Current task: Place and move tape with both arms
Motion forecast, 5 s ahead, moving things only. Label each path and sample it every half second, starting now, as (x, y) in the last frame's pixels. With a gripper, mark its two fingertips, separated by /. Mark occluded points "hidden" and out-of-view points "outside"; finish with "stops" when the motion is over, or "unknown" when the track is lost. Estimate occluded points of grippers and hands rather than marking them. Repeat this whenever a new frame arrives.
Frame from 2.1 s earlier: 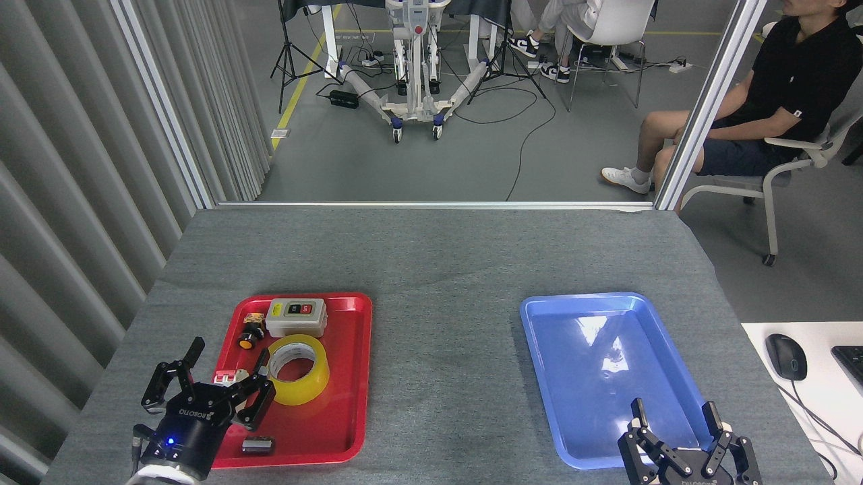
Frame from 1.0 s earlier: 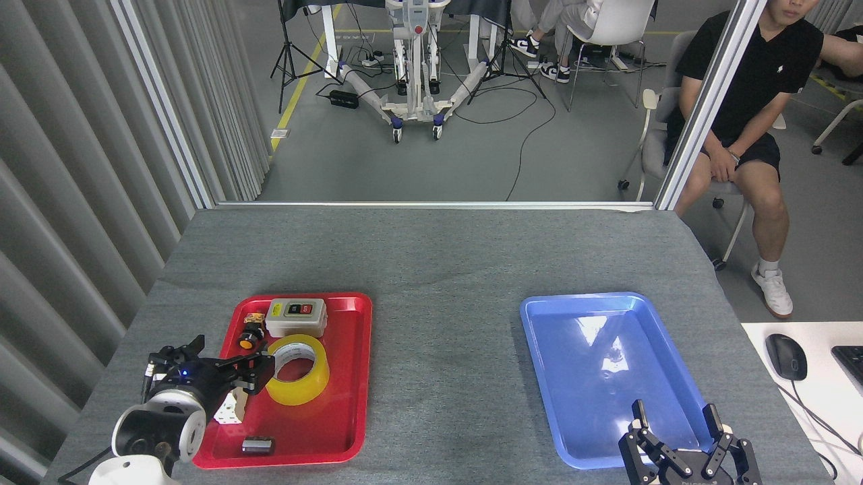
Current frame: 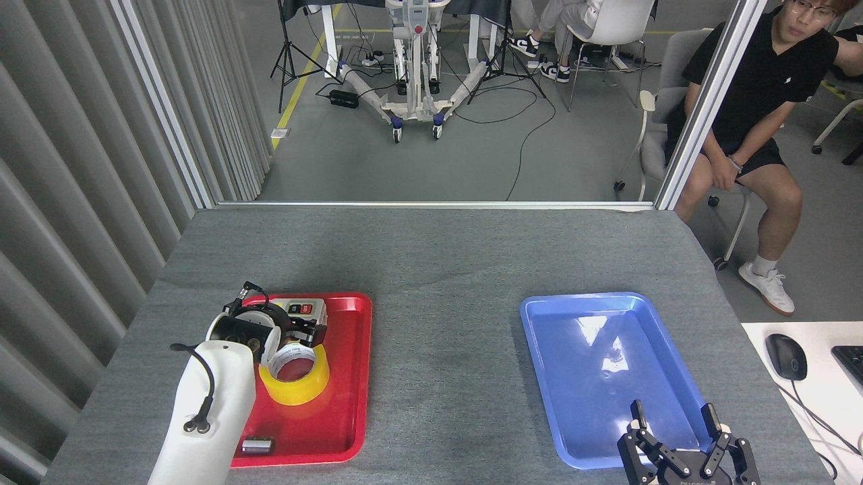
yellow tape roll: (297, 369) (297, 369) (297, 369) (297, 369) (297, 369) (297, 369) (299, 369) (299, 370) (304, 346) (335, 317) (405, 300)
robot's left gripper: (261, 308)/(311, 321) (246, 330)/(299, 332) (244, 340)/(296, 342) (249, 342)/(292, 352) (250, 354)/(288, 364) (262, 355)/(291, 363) (269, 358)/(284, 362) (275, 356)/(275, 356) (280, 329)/(280, 329) (309, 298)/(309, 298) (379, 292)/(379, 292)

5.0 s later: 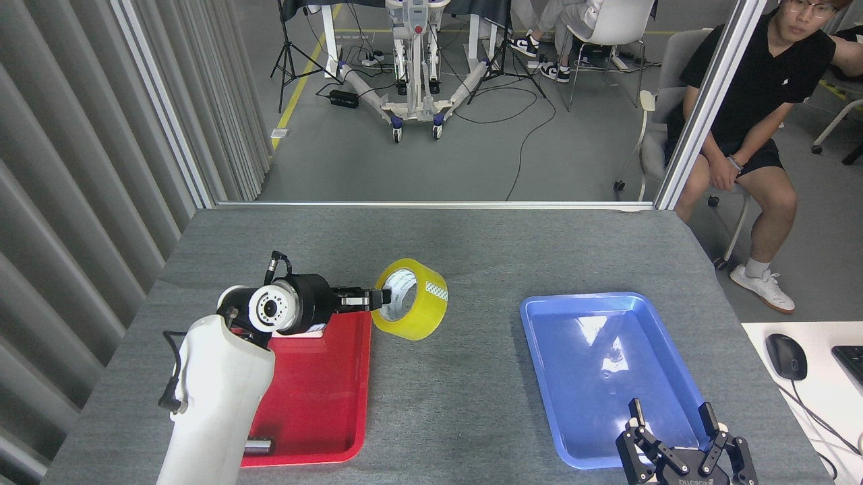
yellow tape roll: (410, 299) (434, 312) (469, 394) (486, 411) (486, 401) (482, 394) (477, 401) (457, 432) (458, 432) (471, 418) (479, 411)
robot's left gripper: (385, 294)/(385, 294) (411, 321)/(412, 320) (446, 389)/(448, 389) (464, 398)/(465, 399) (461, 387)/(462, 388) (458, 383)/(460, 384) (455, 383)/(457, 384) (436, 418)/(438, 420) (436, 403)/(439, 406) (452, 387)/(455, 390) (459, 379)/(463, 385)
robot's right gripper: (700, 403)/(635, 400) (702, 402)/(636, 401) (719, 387)/(652, 393) (716, 390)/(648, 398) (693, 383)/(628, 407) (659, 374)/(602, 399) (636, 382)/(586, 410) (599, 383)/(564, 419) (591, 384)/(555, 419) (572, 392)/(536, 428) (548, 378)/(517, 409)

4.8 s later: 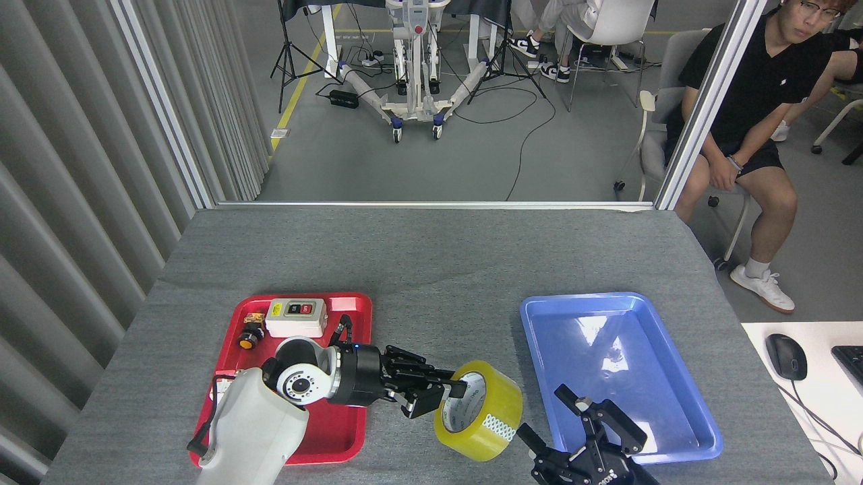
yellow tape roll: (479, 411) (479, 411) (478, 410) (477, 410) (476, 410) (473, 409) (472, 407) (467, 405) (459, 403) (461, 401) (497, 385)
robot's left gripper: (459, 379)/(462, 384) (459, 379)/(463, 384) (459, 378)/(463, 383) (457, 377)/(461, 383) (457, 377)/(461, 383) (454, 377)/(458, 382) (452, 376)/(455, 381) (449, 374)/(455, 382) (421, 352)/(445, 382) (416, 354)/(440, 382) (372, 325)/(396, 340)
robot's right gripper: (553, 389)/(520, 423) (531, 381)/(506, 409) (522, 382)/(500, 408) (527, 388)/(507, 414) (541, 365)/(520, 396) (522, 375)/(505, 402) (511, 384)/(502, 400) (506, 385)/(499, 396) (491, 387)/(490, 389) (492, 386)/(492, 386) (527, 378)/(527, 378)

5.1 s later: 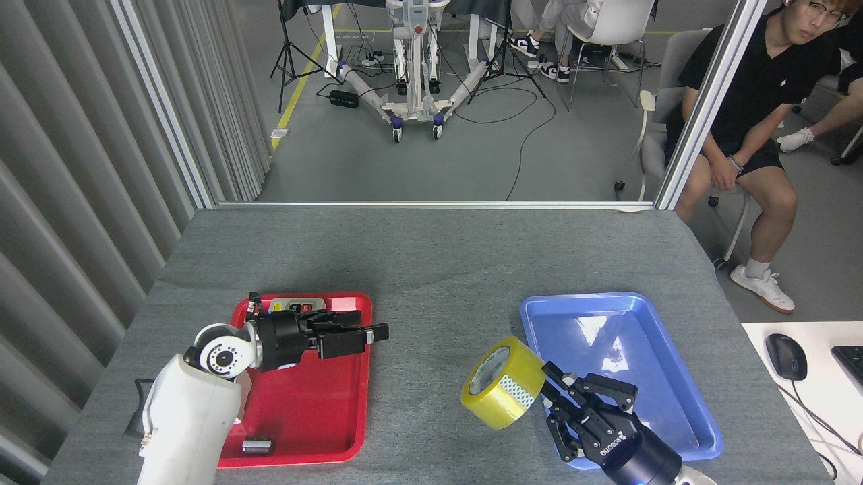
yellow tape roll: (503, 383) (573, 345) (613, 345) (612, 383) (616, 393) (622, 393) (627, 386) (630, 377) stops
robot's left gripper: (362, 315)/(385, 327) (301, 290)/(335, 290) (280, 260)/(332, 264) (259, 310)/(312, 318) (243, 328)/(297, 335) (237, 337)/(291, 342) (236, 338)/(290, 343) (237, 334)/(291, 339) (235, 336)/(289, 342) (228, 339)/(282, 344) (222, 342)/(277, 346)
robot's right gripper: (538, 372)/(538, 372) (630, 343)/(630, 343) (649, 350)/(649, 350) (644, 406)/(644, 406) (650, 409)/(650, 409) (658, 413)/(655, 412) (668, 407)/(655, 400) (660, 402)/(646, 395) (671, 351)/(628, 337) (655, 316)/(599, 316) (670, 376)/(609, 375)

